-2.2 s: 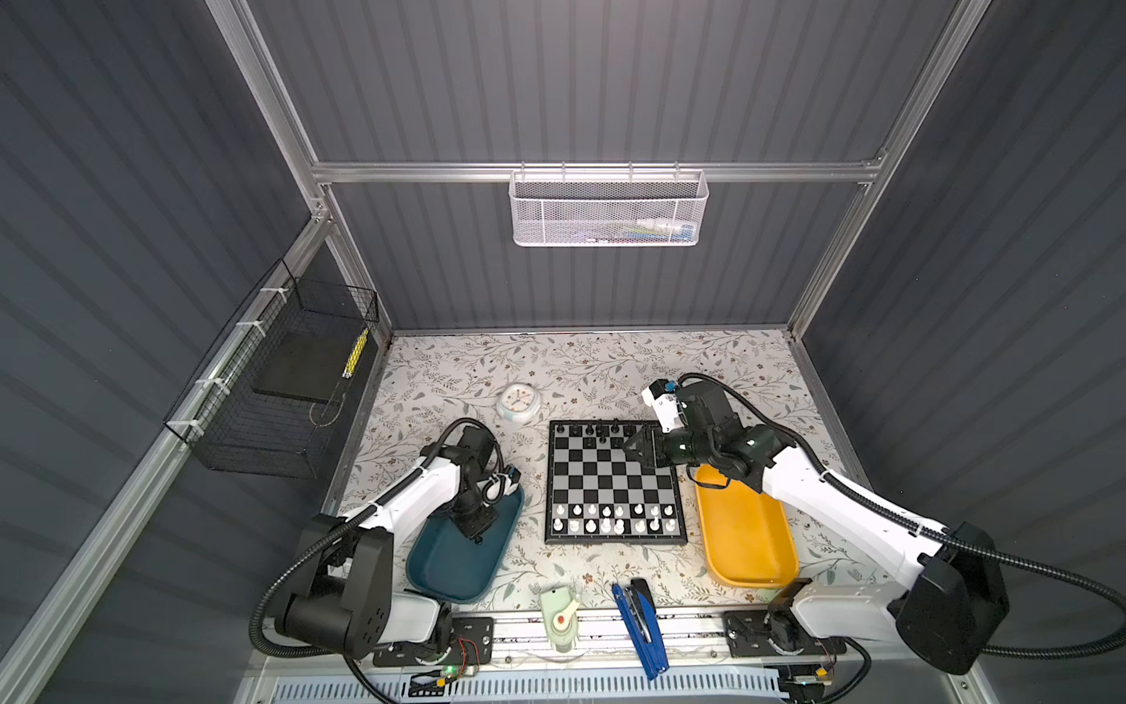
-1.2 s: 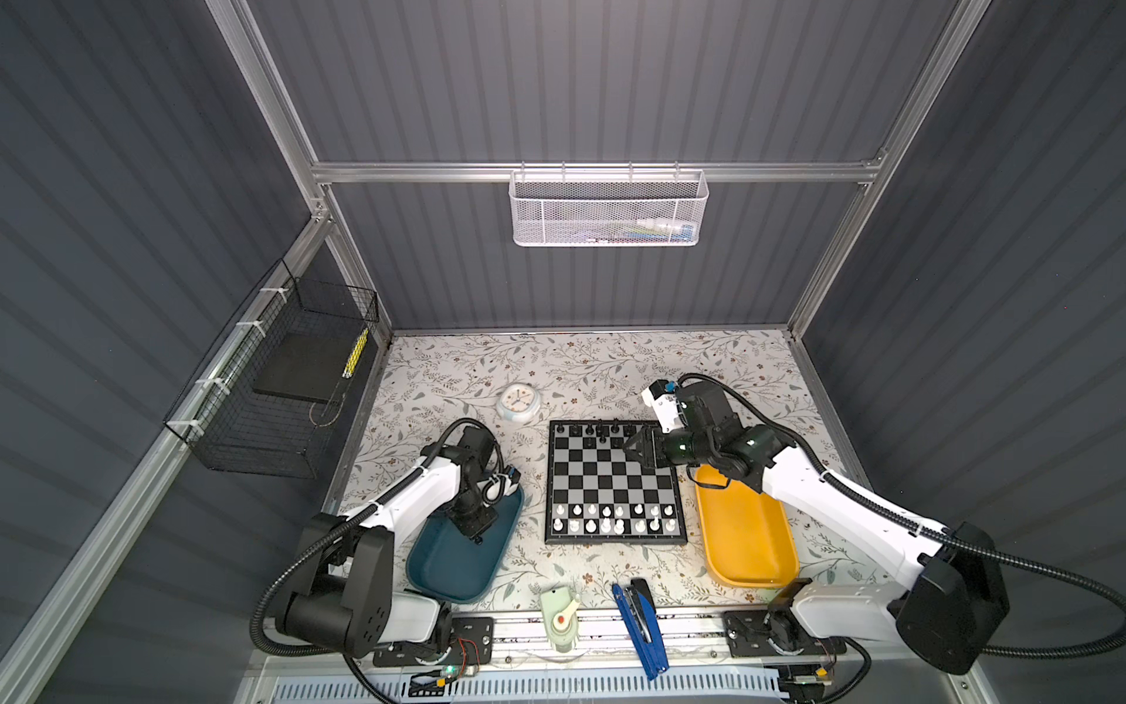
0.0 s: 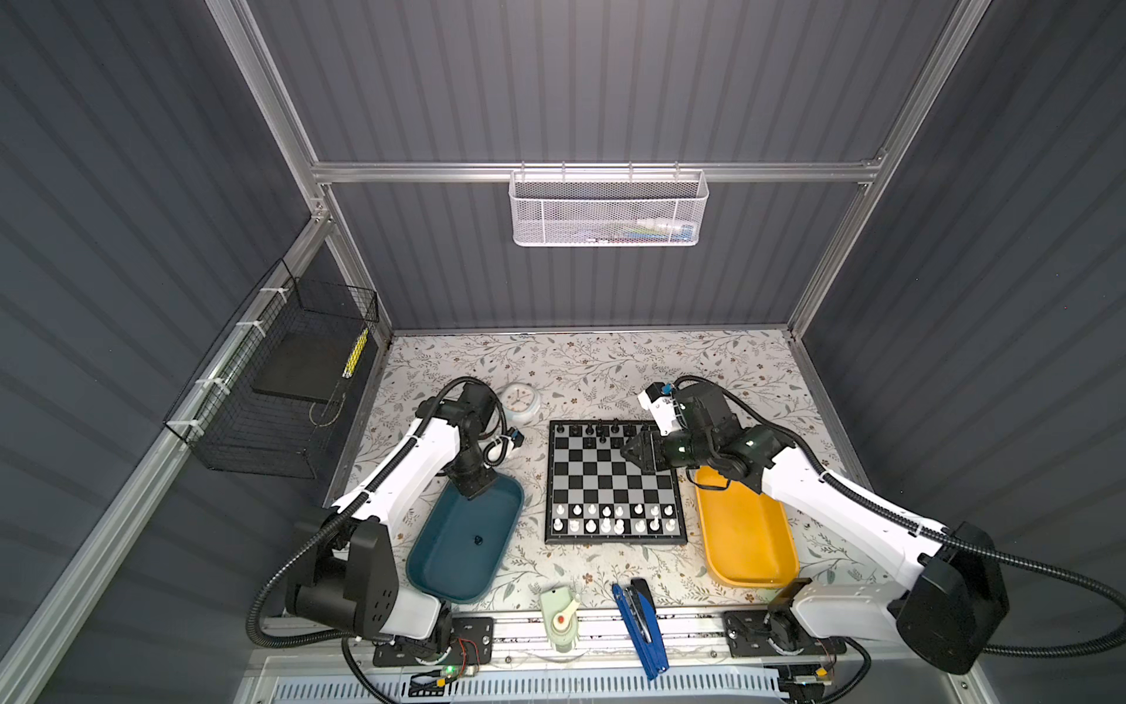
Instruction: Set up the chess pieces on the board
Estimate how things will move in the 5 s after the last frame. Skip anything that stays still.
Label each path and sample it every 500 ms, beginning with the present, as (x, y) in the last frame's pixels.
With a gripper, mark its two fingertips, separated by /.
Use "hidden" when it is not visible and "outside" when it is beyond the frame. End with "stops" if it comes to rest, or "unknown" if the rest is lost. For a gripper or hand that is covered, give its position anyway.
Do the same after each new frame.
robot's left gripper: (474, 489)/(476, 491) (487, 455)/(489, 457) (523, 440)/(524, 442) (545, 435)/(547, 438) (558, 436)/(559, 438) stops

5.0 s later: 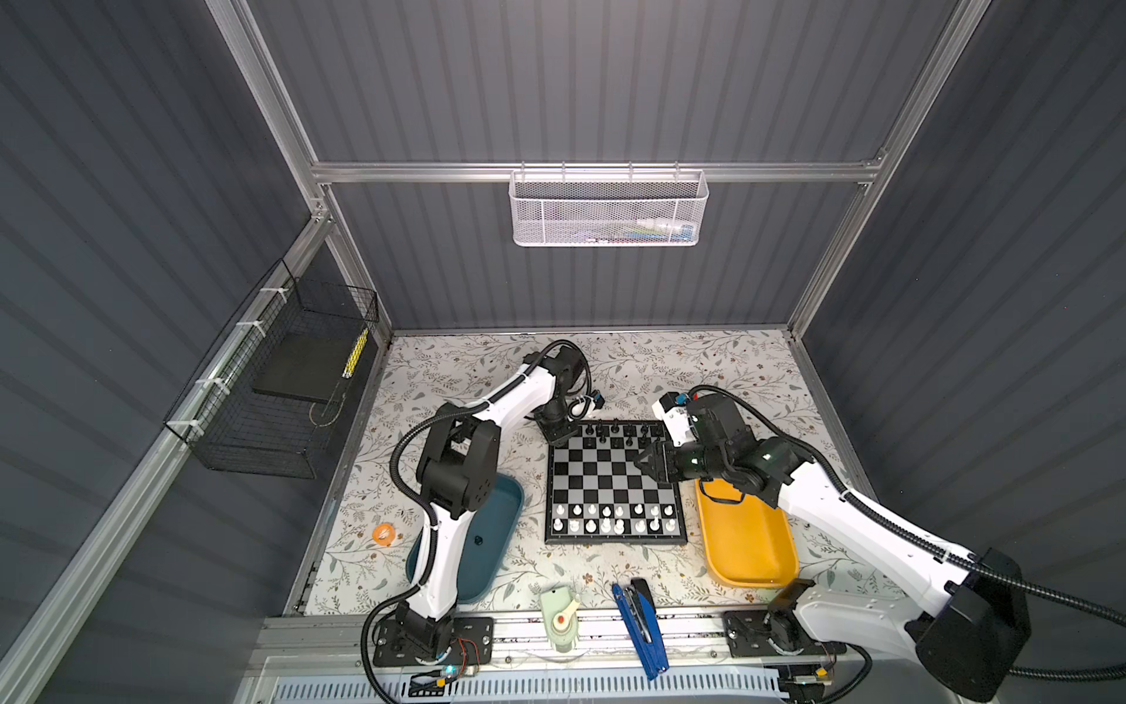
robot's left gripper: (556, 436)/(561, 445) (555, 433)/(560, 442) (541, 433)/(548, 445) (496, 447)/(505, 460) (472, 492)/(486, 511) (465, 515)/(479, 534) (465, 524)/(478, 543) (466, 529)/(478, 546) stops
robot's right gripper: (634, 463)/(647, 461) (634, 463)/(647, 461) (633, 464)/(645, 462) (625, 462)/(637, 461) (618, 461)/(629, 460) (613, 458)/(625, 456) stops

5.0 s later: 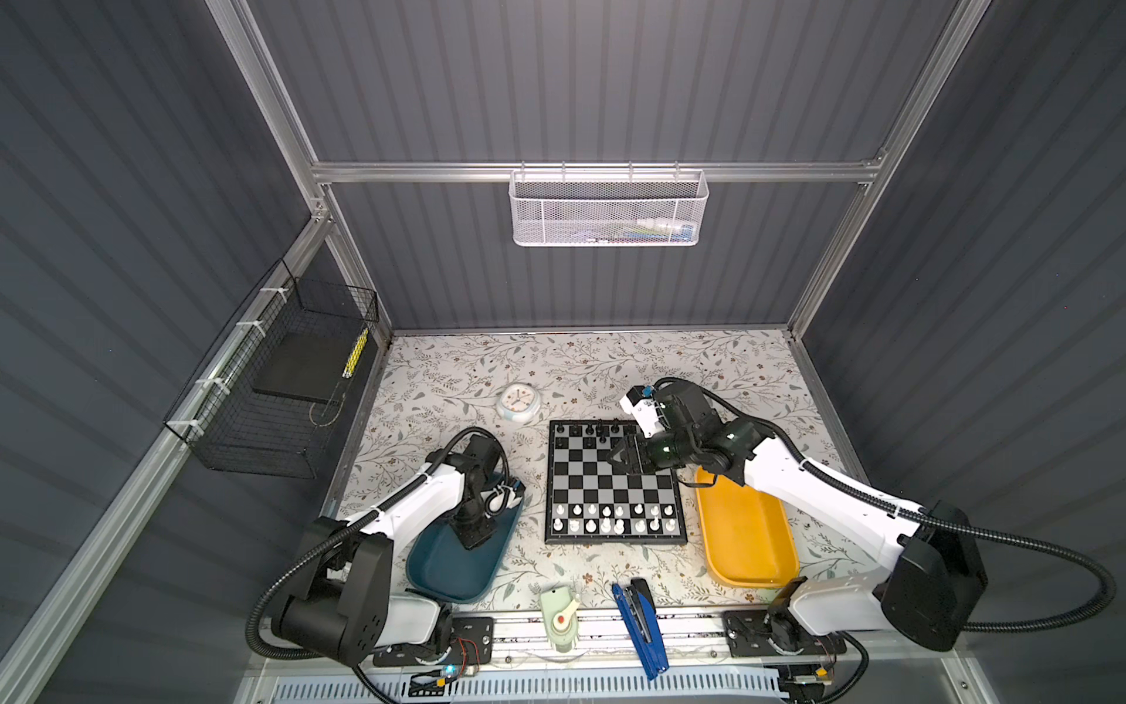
robot's left gripper: (471, 532)/(479, 544) (472, 534)/(478, 544) (472, 536)/(478, 543) (473, 537)/(477, 542) (473, 538)/(475, 541) (471, 533)/(473, 536) (471, 527)/(473, 530) (472, 518)/(473, 521) (473, 512)/(475, 515) (477, 497)/(479, 500) (484, 483)/(486, 486)

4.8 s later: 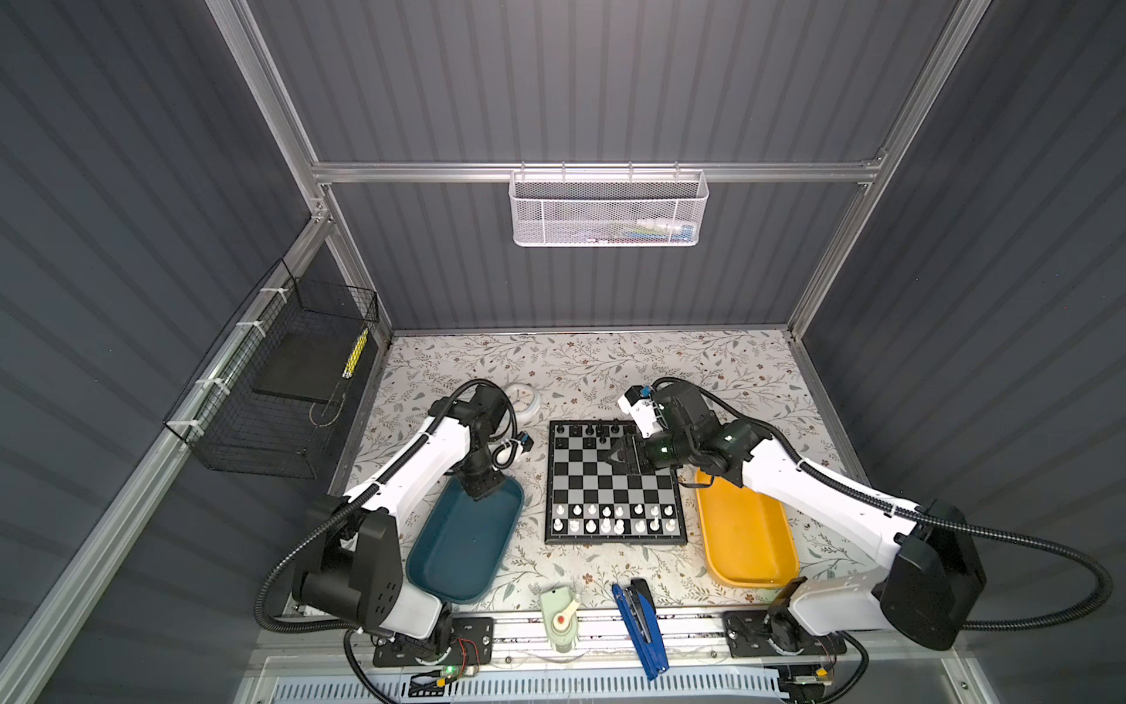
robot's left gripper: (481, 490)/(483, 492) (491, 473)/(493, 476) (531, 445)/(532, 447) (560, 433)/(561, 435) (567, 435)/(569, 438) stops
robot's right gripper: (604, 459)/(616, 457) (606, 460)/(617, 458) (615, 460)/(627, 458) (626, 465)/(638, 463) stops

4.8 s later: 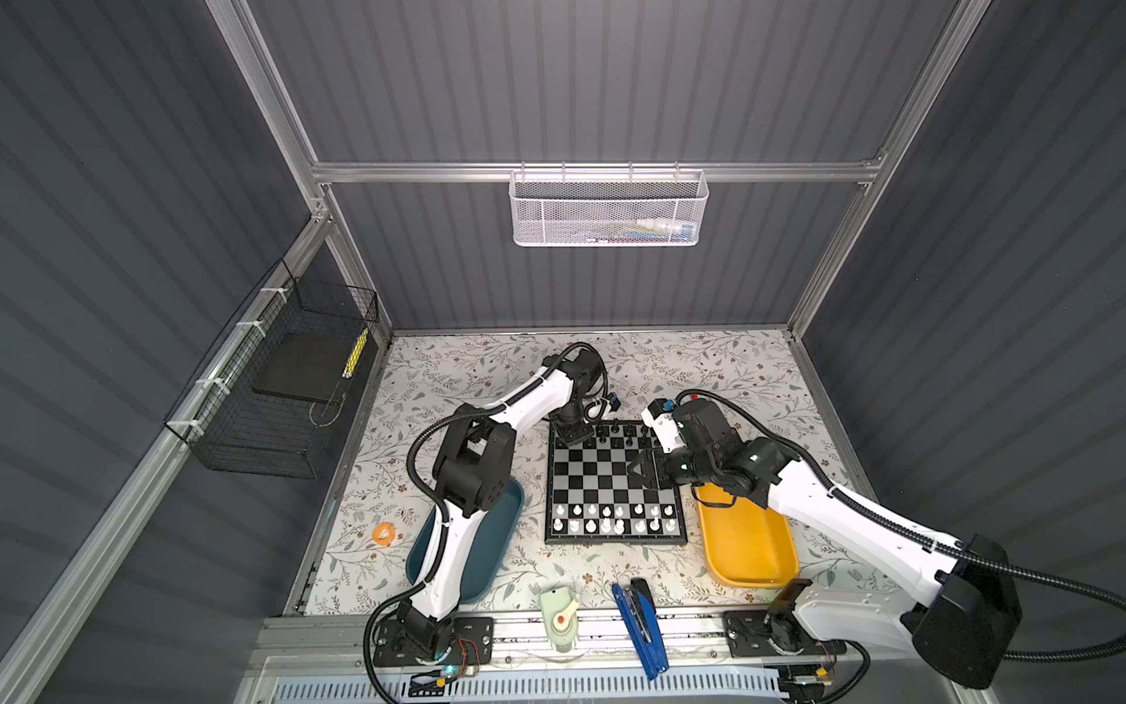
robot's left gripper: (573, 440)/(574, 443) (572, 439)/(575, 444) (572, 438)/(575, 445) (572, 435)/(577, 443) (571, 436)/(575, 444) (569, 438)/(574, 447) (569, 435)/(574, 444) (570, 418)/(577, 432) (568, 394)/(586, 422) (558, 373)/(586, 404) (481, 352)/(522, 364)
robot's right gripper: (628, 471)/(641, 469) (627, 471)/(641, 469) (627, 471)/(641, 469) (627, 471)/(640, 469) (627, 471)/(640, 469) (627, 471)/(641, 469) (629, 470)/(644, 467) (644, 452)/(661, 451) (657, 426)/(689, 428) (673, 409)/(716, 404) (721, 386)/(766, 390)

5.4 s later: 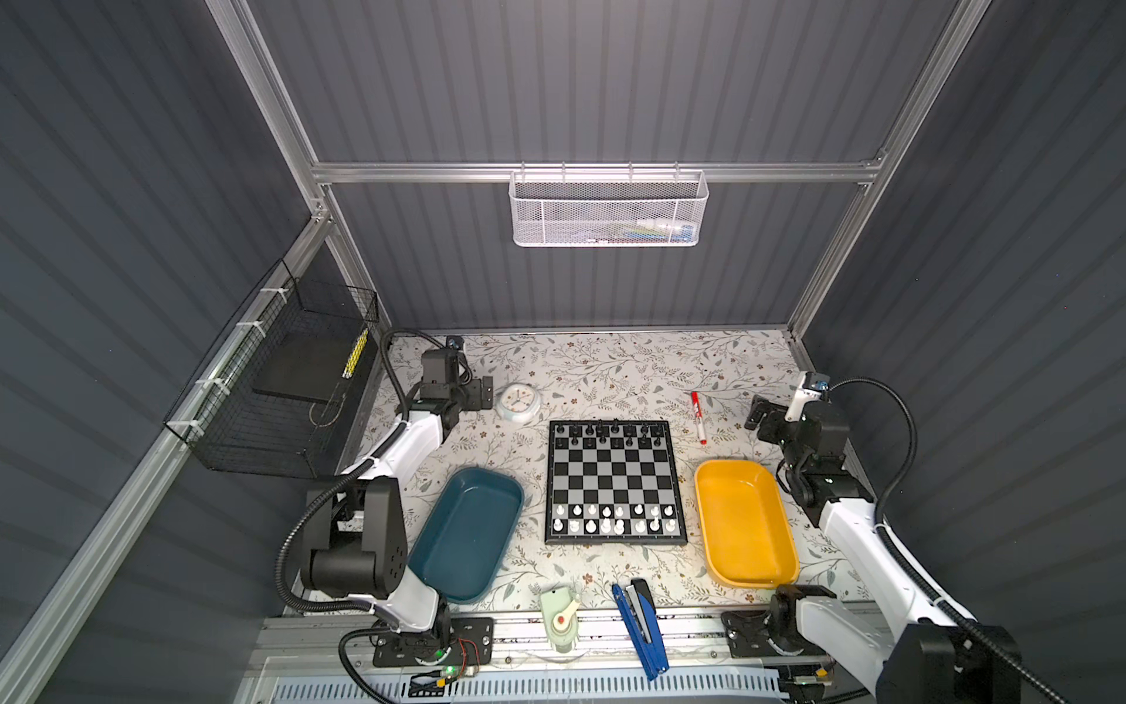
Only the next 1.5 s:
robot's left gripper: (445, 384)/(487, 385) (439, 401)/(480, 400) (443, 407)/(483, 407) (447, 417)/(487, 418)
robot's right gripper: (755, 398)/(801, 409) (767, 410)/(813, 422) (769, 411)/(813, 423) (753, 421)/(793, 433)

